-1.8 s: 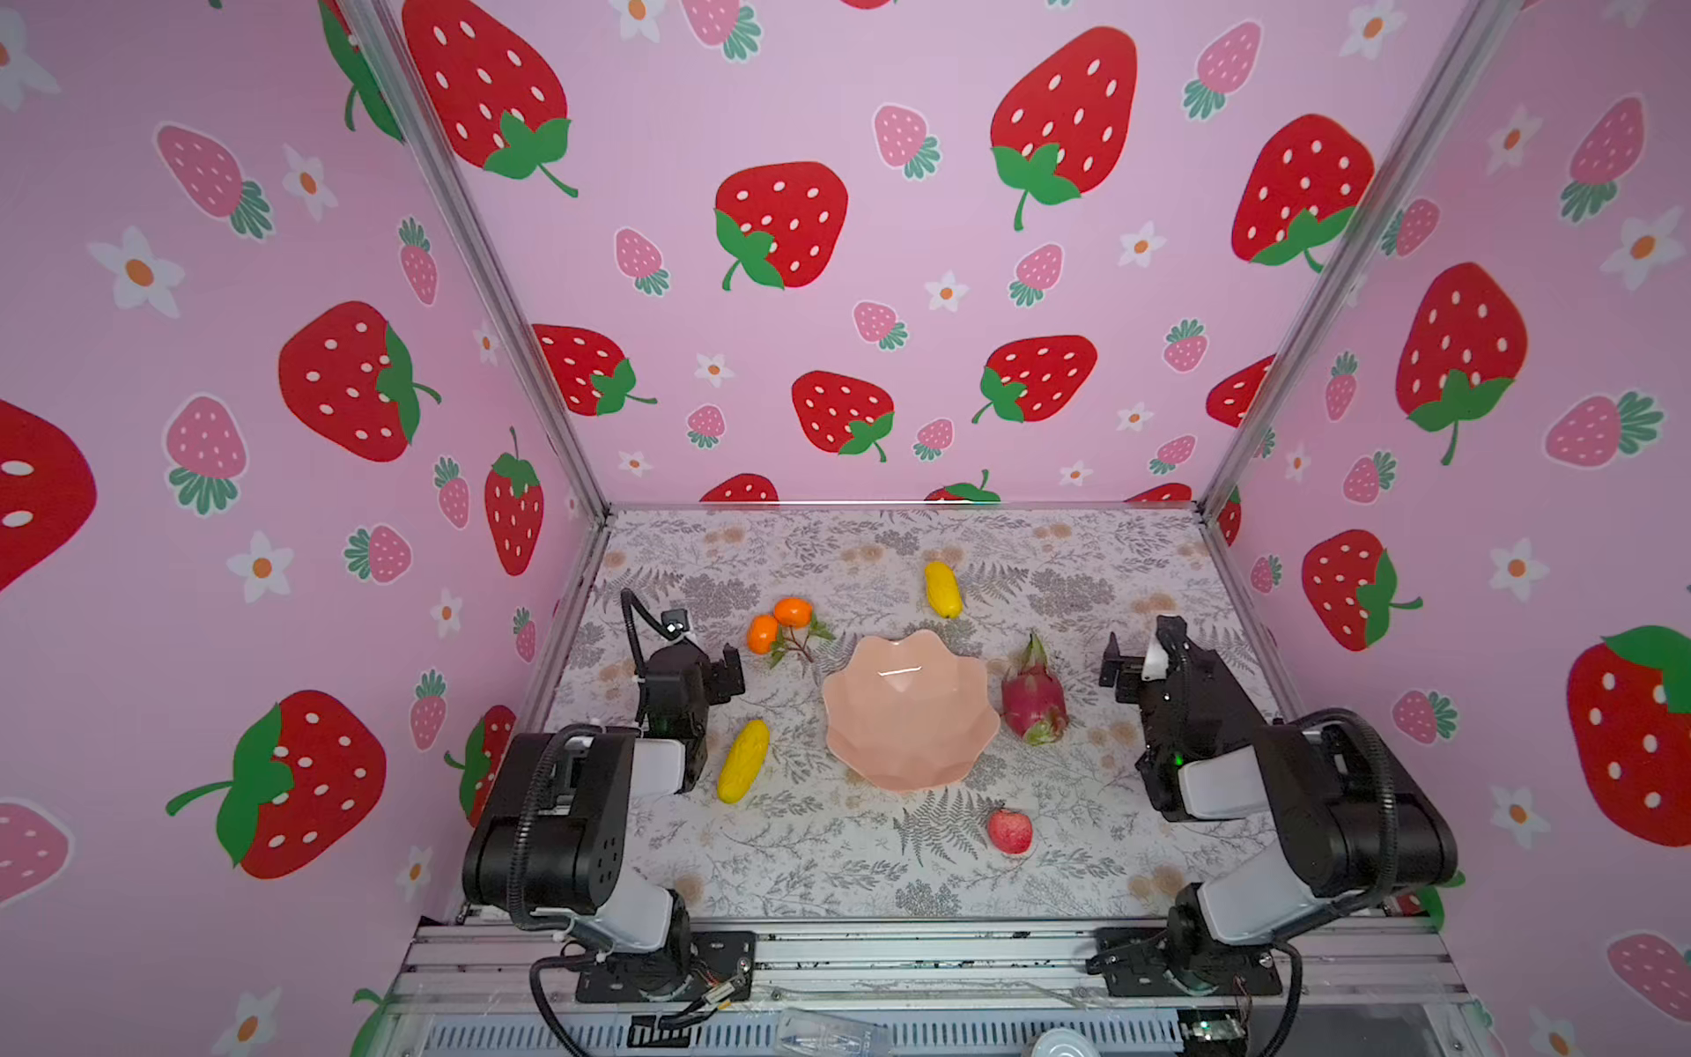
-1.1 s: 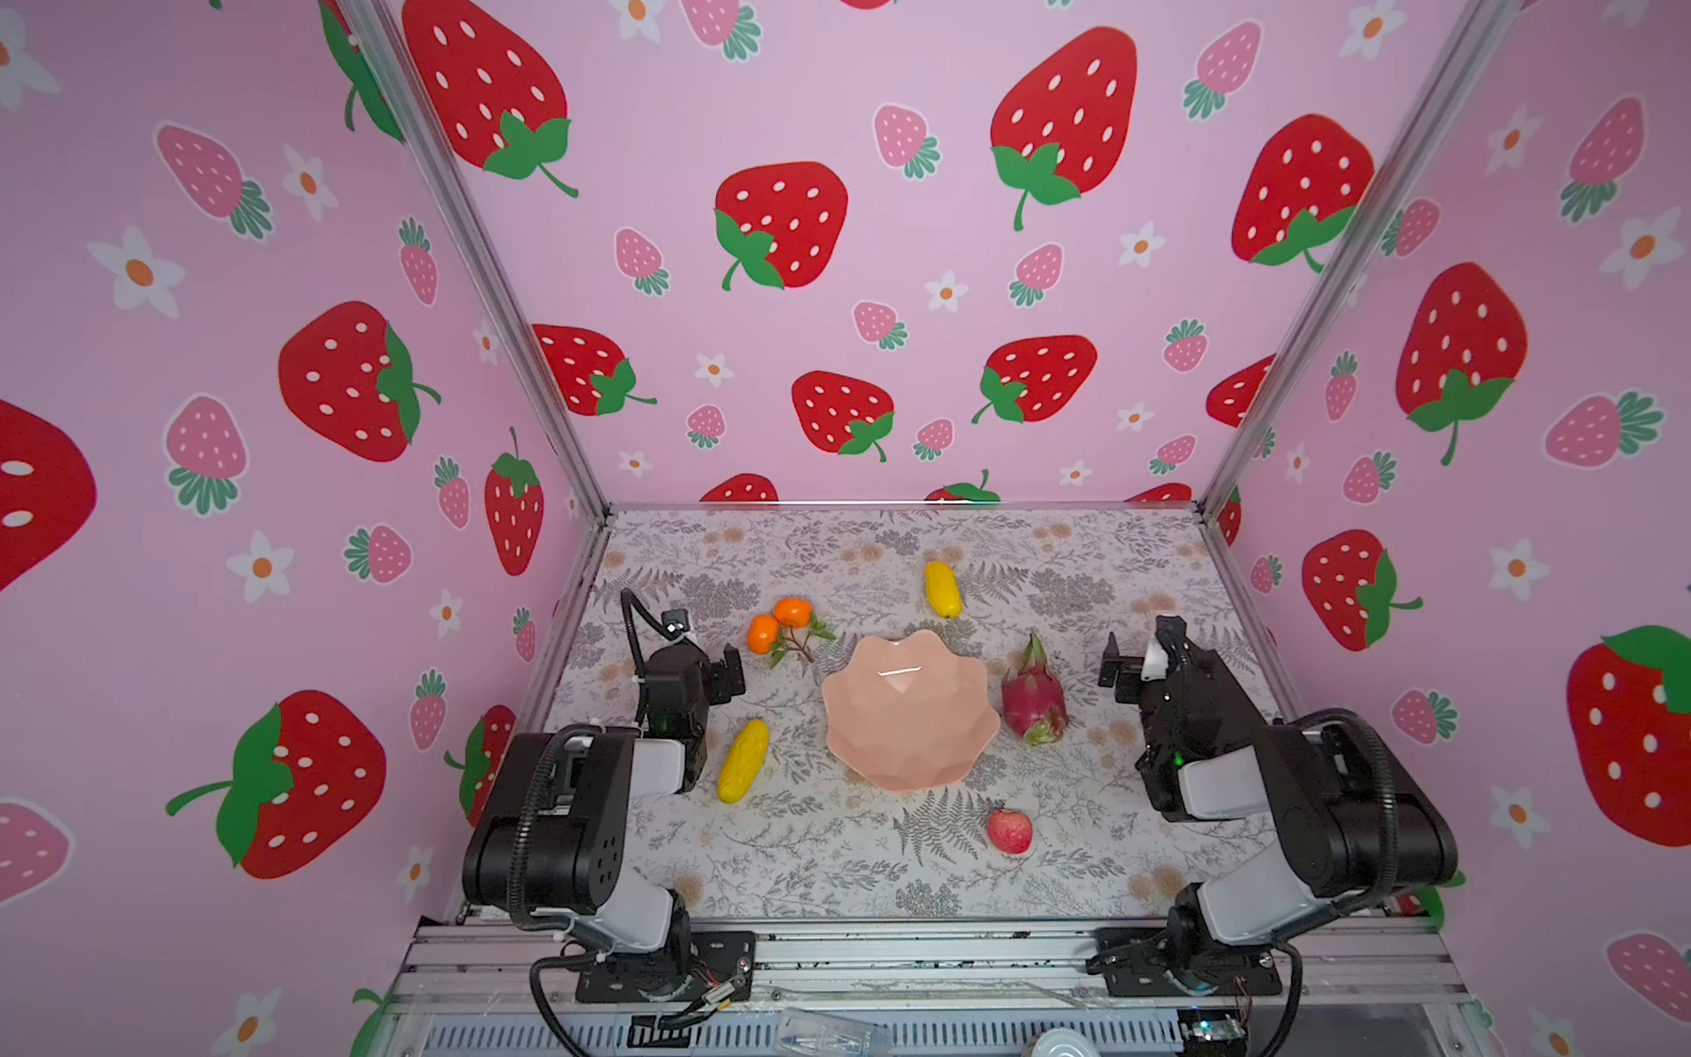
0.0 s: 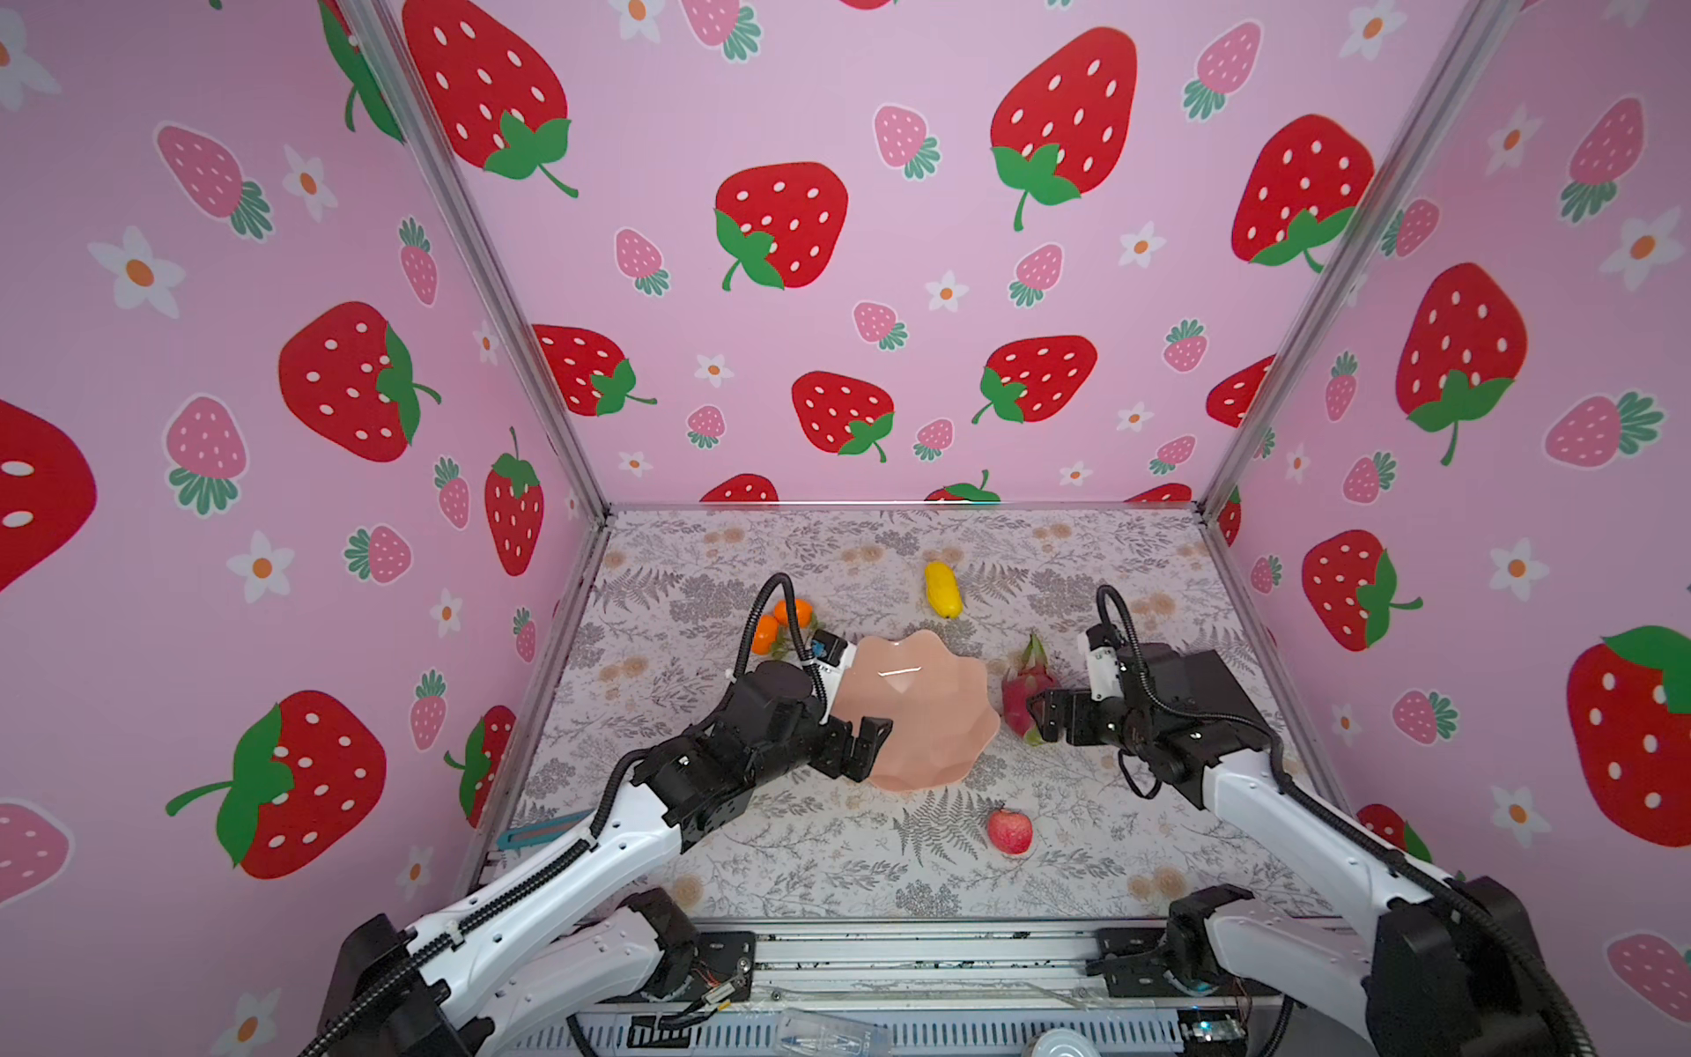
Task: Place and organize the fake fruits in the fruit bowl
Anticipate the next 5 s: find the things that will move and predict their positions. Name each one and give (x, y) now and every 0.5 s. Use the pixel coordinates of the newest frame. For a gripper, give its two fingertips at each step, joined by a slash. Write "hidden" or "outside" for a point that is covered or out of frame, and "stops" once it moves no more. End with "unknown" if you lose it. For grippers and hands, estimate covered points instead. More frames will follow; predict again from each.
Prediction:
pink dragon fruit: (1033, 695) (1030, 674) (1002, 660) (916, 680) (904, 702) stops
long yellow fruit: hidden hidden hidden (743, 758) (743, 758) (744, 758) (750, 757) (794, 715) (838, 693) (852, 696) (853, 693)
robot's left gripper: (831, 694)/(889, 724) (832, 693)/(891, 722) (785, 681)/(852, 701) (733, 704)/(804, 709) (719, 731)/(782, 729) (719, 770)/(771, 763) (732, 771)/(767, 765) (772, 731)/(797, 728) (835, 706)/(859, 708) (842, 701)/(872, 706) (837, 667)/(887, 675)
robot's right gripper: (1028, 703)/(1081, 707) (1016, 709)/(1061, 712) (986, 662)/(1025, 656) (893, 723)/(928, 708) (891, 727)/(926, 713) (883, 723)/(933, 702) (868, 691)/(914, 663) (898, 684)/(940, 660) (913, 687)/(955, 664) (925, 678)/(967, 659) (952, 608)/(1000, 606)

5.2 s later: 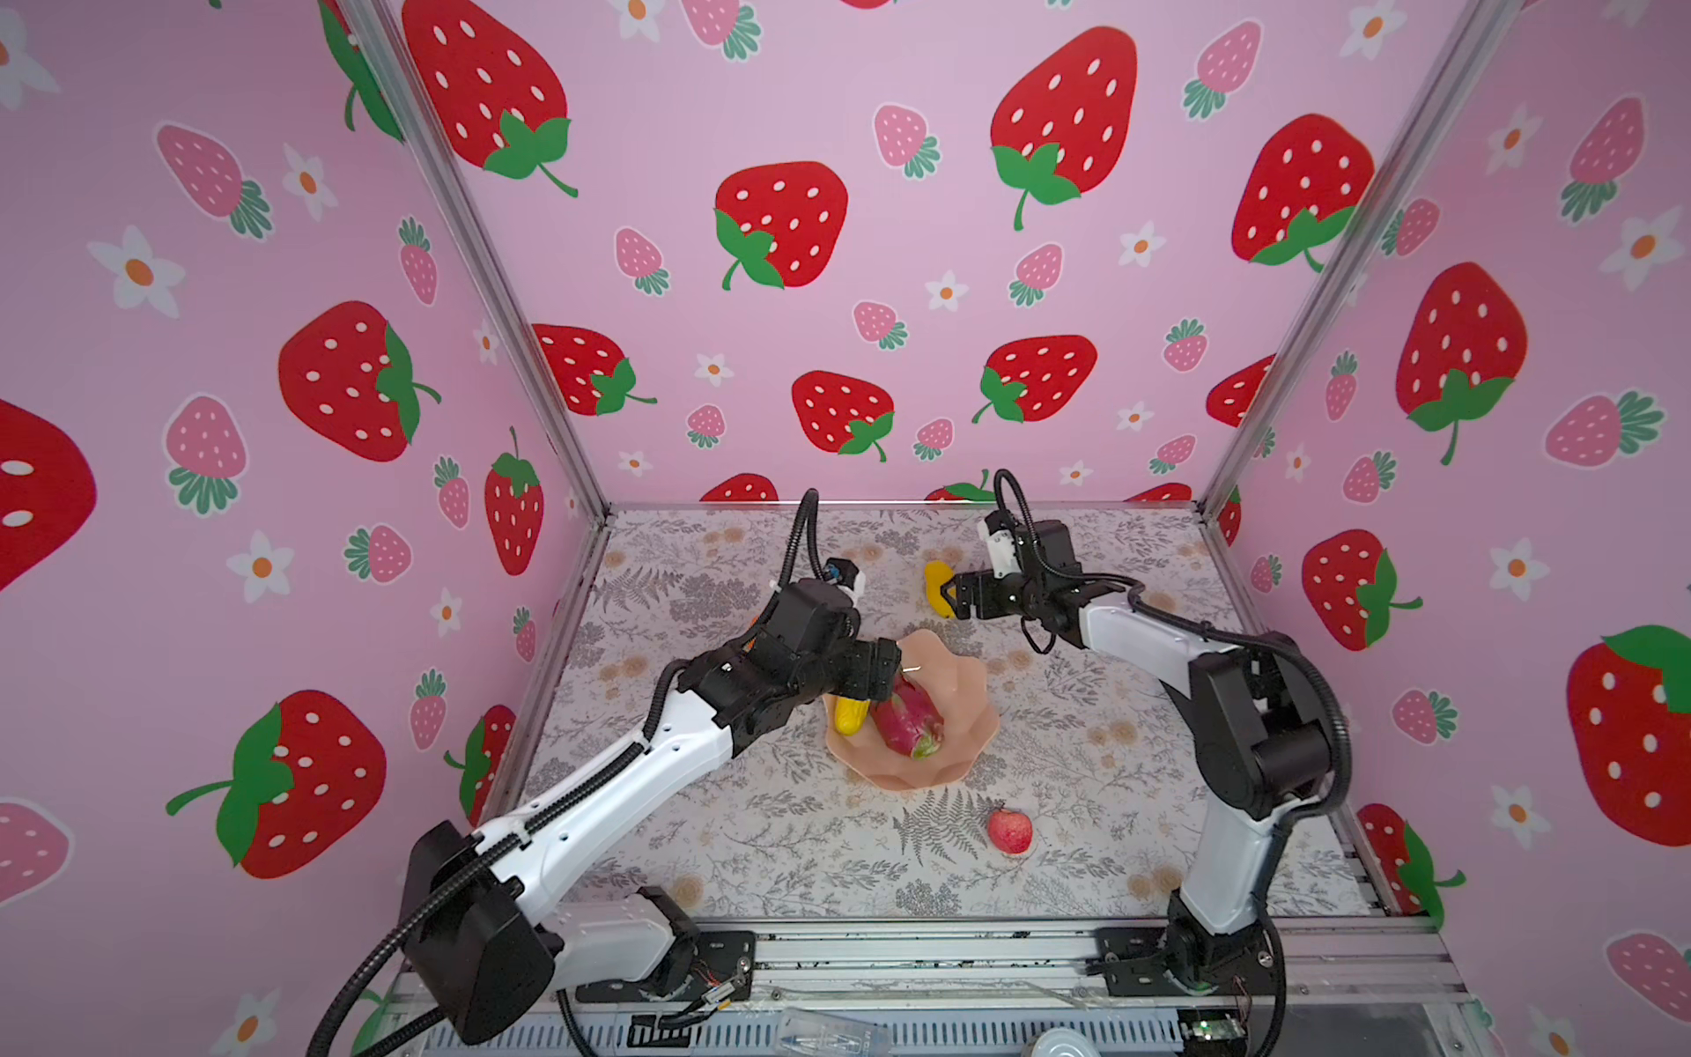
long yellow fruit: (941, 587) (941, 587) (946, 587) (958, 611) (942, 660) (941, 668) (936, 683) stops
robot's left gripper: (840, 643)/(899, 655) (827, 652)/(891, 669) (821, 652)/(885, 668) (806, 656)/(873, 665) (810, 659)/(877, 665) (809, 659)/(876, 665) (801, 664)/(863, 665) (782, 657)/(817, 646) (790, 646)/(816, 635) (799, 655)/(819, 645) (805, 648)/(806, 647)
robot's right gripper: (940, 589)/(985, 585) (926, 592)/(964, 588) (934, 598)/(955, 594) (951, 625)/(970, 615) (938, 683)/(955, 670) (934, 688)/(953, 674) (925, 674)/(955, 651) (869, 704)/(905, 657) (877, 714)/(915, 669) stops

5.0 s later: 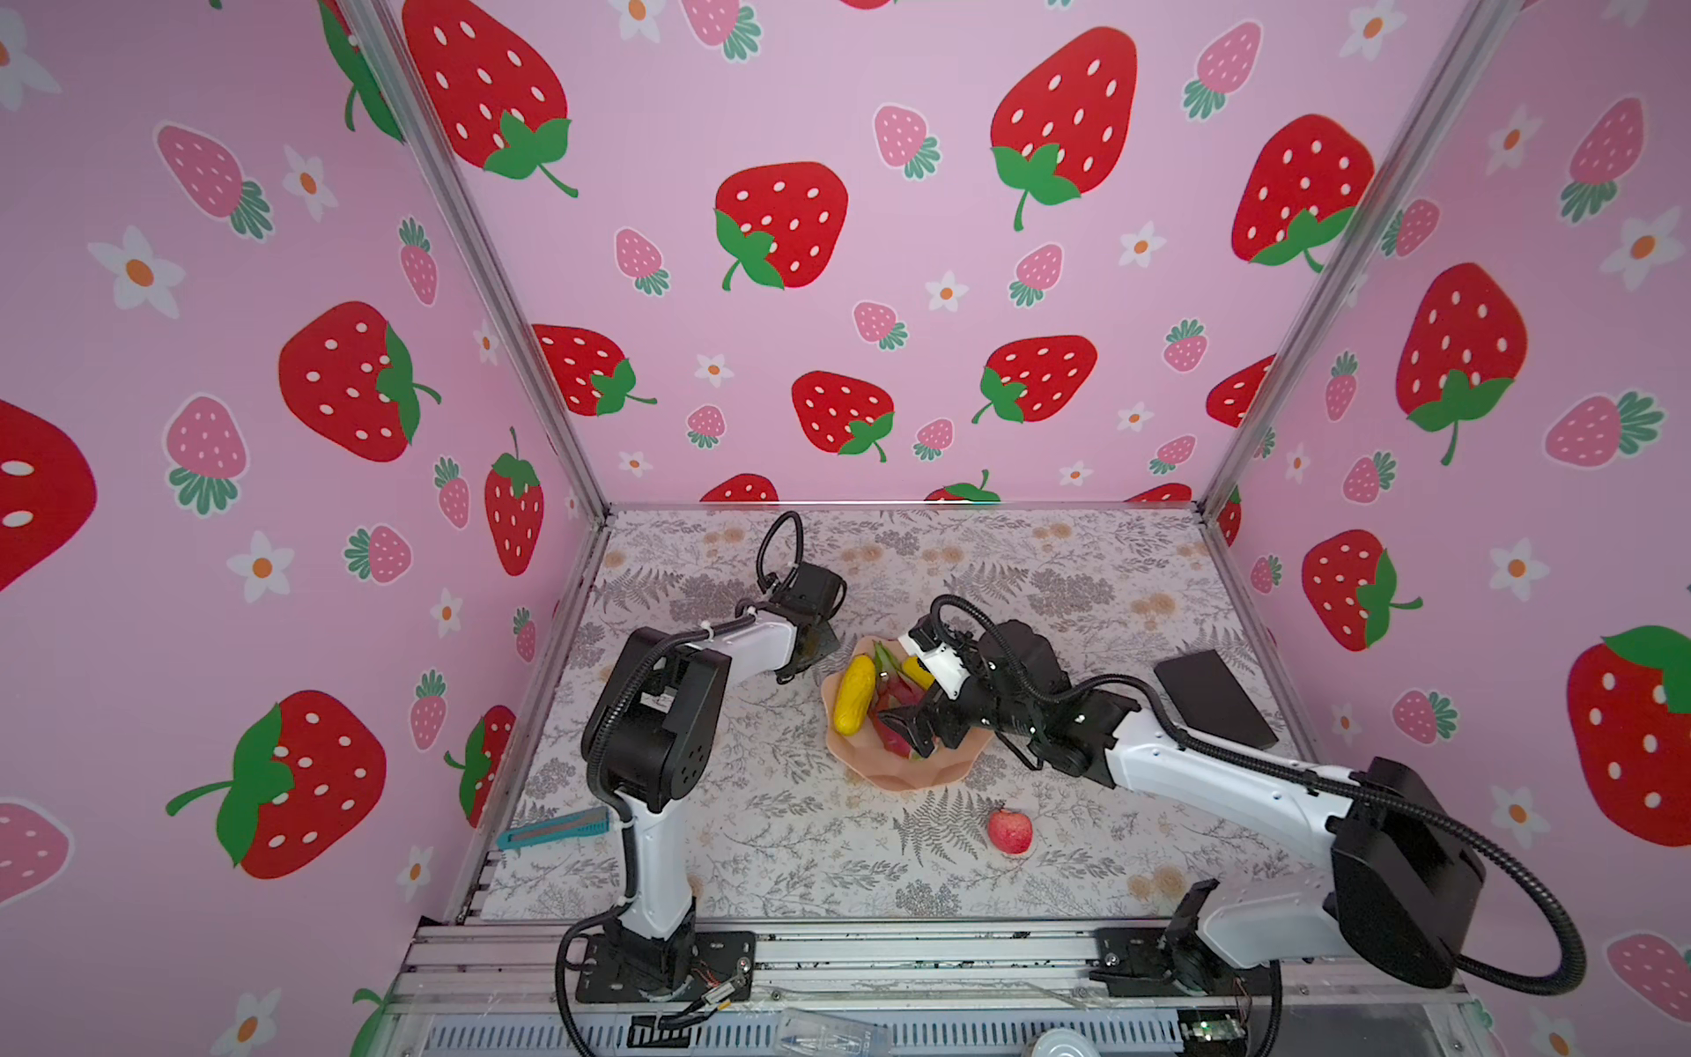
pair of oranges with leaves: hidden hidden (830, 671) (883, 740) hidden hidden hidden hidden (880, 758) stops
small red peach: (1009, 830) (1009, 830) (1009, 830) (1009, 830) (1009, 830) (1009, 830) (1009, 830) (1009, 830) (1009, 830) (1016, 813) (986, 739)
robot's left gripper: (805, 648)/(806, 647) (775, 663)/(776, 662) (821, 723)/(822, 724) (844, 784)/(845, 785) (857, 777)/(858, 778) (848, 780)/(849, 781) (855, 775)/(867, 797) (858, 742)/(895, 796) (867, 793)/(911, 857) (845, 756)/(896, 814) (829, 720)/(889, 762)
robot's right gripper: (878, 716)/(916, 670) (899, 712)/(940, 671) (954, 738)/(997, 713) (960, 741)/(1003, 718) (975, 744)/(1020, 728) (979, 748)/(1026, 736) (982, 757)/(1028, 748) (990, 768)/(1039, 766) (989, 827)/(1039, 826) (1002, 830)/(1034, 828) (959, 731)/(991, 724)

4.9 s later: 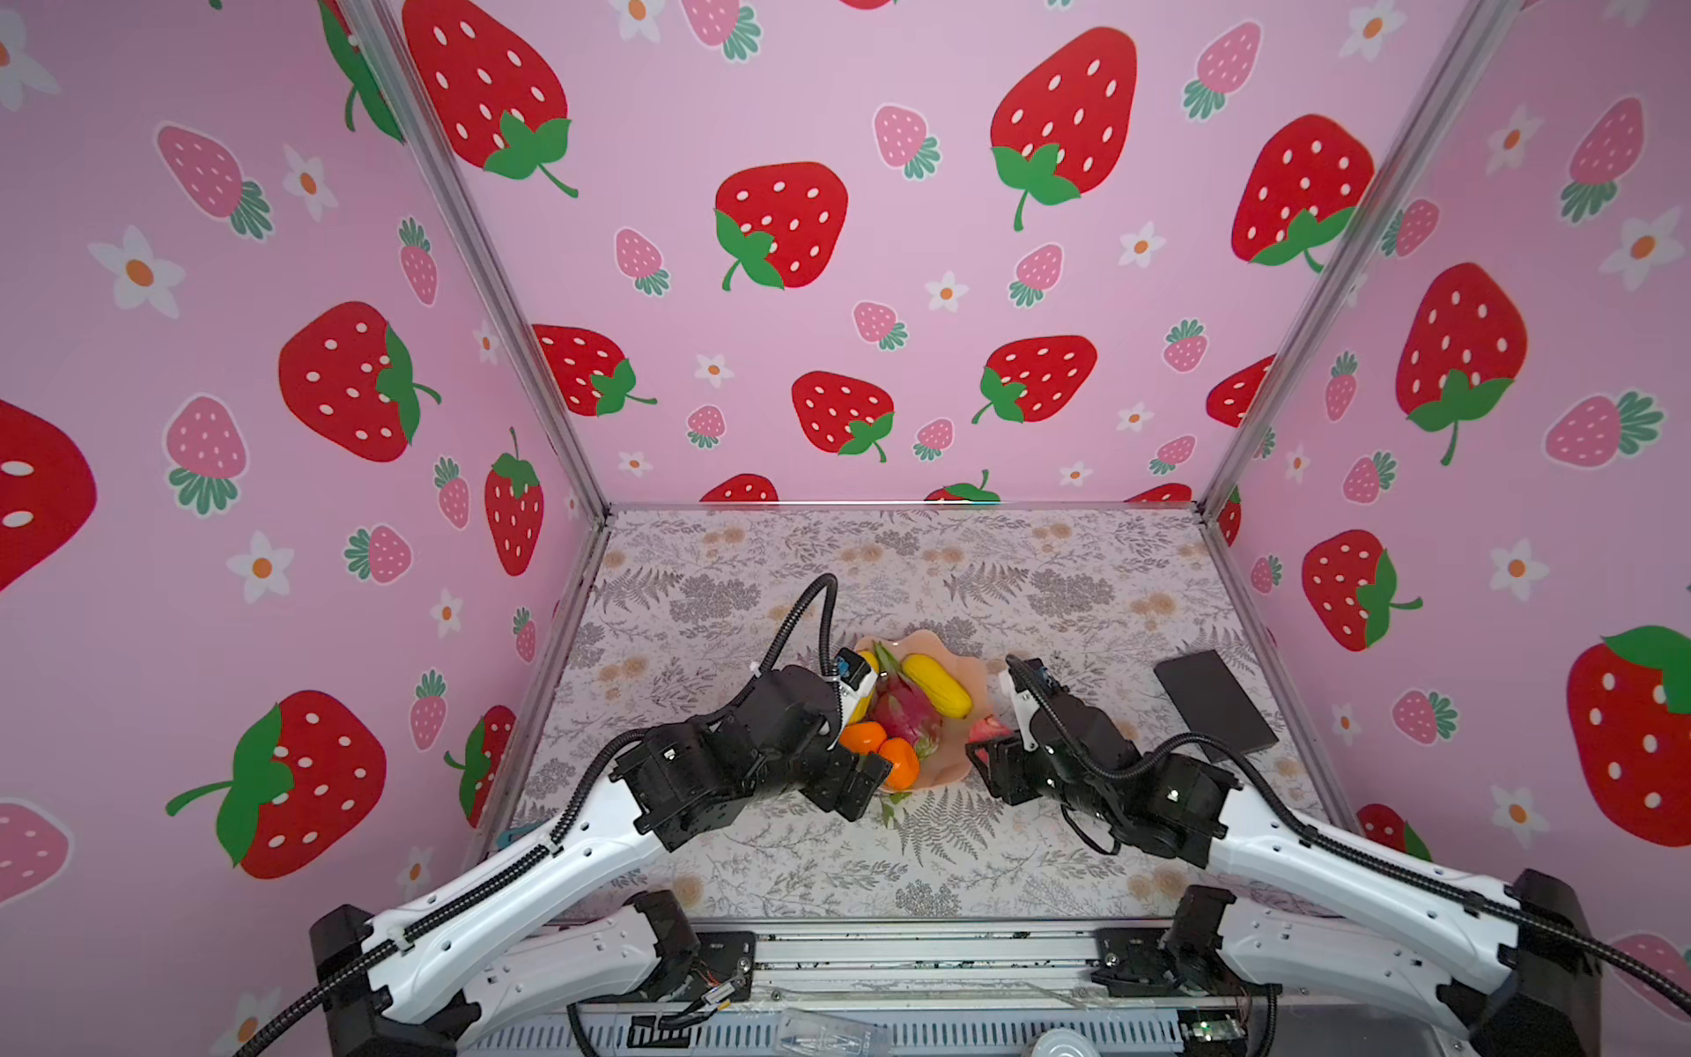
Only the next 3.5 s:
robot's left gripper: (829, 724)/(889, 767) (826, 715)/(887, 754) (824, 721)/(885, 758) (821, 710)/(882, 745) (639, 684)/(707, 669) (621, 679)/(683, 656) (657, 665)/(718, 655) (659, 664)/(720, 654)
robot's right gripper: (969, 747)/(1002, 741) (955, 733)/(988, 725) (947, 737)/(986, 726) (954, 704)/(1010, 687) (1129, 656)/(1192, 675) (1127, 654)/(1190, 667) (1105, 652)/(1167, 653) (1105, 641)/(1168, 642)

